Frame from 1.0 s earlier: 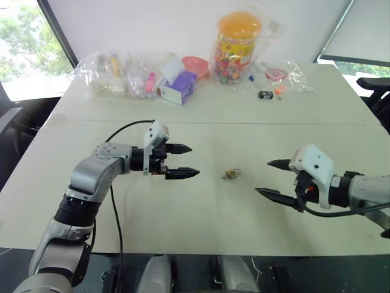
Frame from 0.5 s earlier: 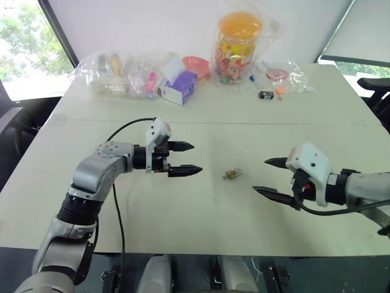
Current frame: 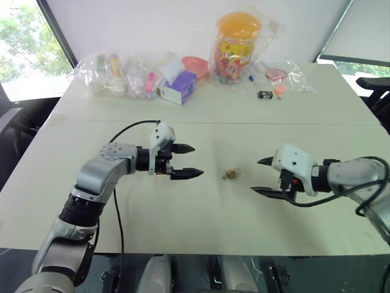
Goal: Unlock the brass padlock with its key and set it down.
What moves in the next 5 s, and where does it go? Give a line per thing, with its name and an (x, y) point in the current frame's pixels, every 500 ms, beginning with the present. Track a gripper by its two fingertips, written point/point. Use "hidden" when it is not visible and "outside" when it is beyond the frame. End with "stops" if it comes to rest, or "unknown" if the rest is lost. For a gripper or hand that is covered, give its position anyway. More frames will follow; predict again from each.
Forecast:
brass padlock: (233, 173) (233, 173) (232, 172) (224, 155) (221, 135) (221, 135) (220, 135) (219, 137) (219, 140) (214, 148) (213, 142)
small metal key: (225, 176) (225, 176) (225, 175) (213, 157) (212, 137) (211, 137) (210, 137) (209, 139) (208, 142) (204, 150) (203, 144)
left gripper: (196, 150)/(204, 172) (197, 150)/(206, 172) (197, 148)/(207, 171) (200, 143)/(211, 163) (205, 136)/(214, 153) (206, 136)/(214, 149) (208, 136)/(213, 144) (210, 139)/(211, 142) (210, 141)/(210, 144) (205, 150)/(207, 153) (204, 141)/(208, 149)
right gripper: (257, 162)/(250, 188) (236, 160)/(234, 182) (227, 164)/(228, 178) (219, 150)/(220, 160) (219, 129)/(220, 141) (218, 129)/(219, 141) (218, 129)/(218, 141) (217, 131)/(217, 143) (216, 134)/(216, 145) (211, 141)/(213, 153) (209, 136)/(211, 148)

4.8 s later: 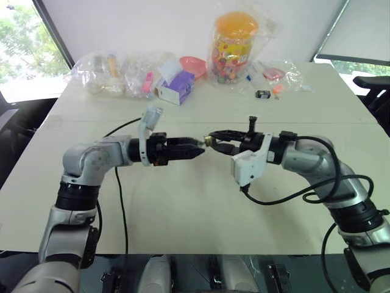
brass padlock: (212, 141) (214, 145) (213, 144) (213, 144) (213, 143) (212, 144) (211, 145) (212, 146) (212, 147) (212, 149) (221, 157)
small metal key: (202, 143) (203, 146) (203, 146) (203, 145) (202, 144) (200, 145) (199, 146) (201, 146) (202, 146) (201, 147) (211, 156)
left gripper: (204, 143)/(205, 150) (204, 138)/(212, 148) (210, 140)/(216, 147) (213, 141)/(217, 147) (213, 141)/(216, 146) (211, 142)/(214, 147) (209, 144)/(212, 149) (211, 144)/(215, 149) (212, 144)/(216, 150) (212, 145)/(215, 151) (221, 154)/(224, 159)
right gripper: (209, 134)/(210, 146) (210, 139)/(212, 150) (209, 139)/(213, 151) (210, 138)/(213, 150) (210, 136)/(212, 151) (215, 131)/(214, 154) (223, 136)/(221, 148) (218, 136)/(217, 139) (216, 138)/(216, 141) (228, 139)/(227, 141) (241, 135)/(240, 137)

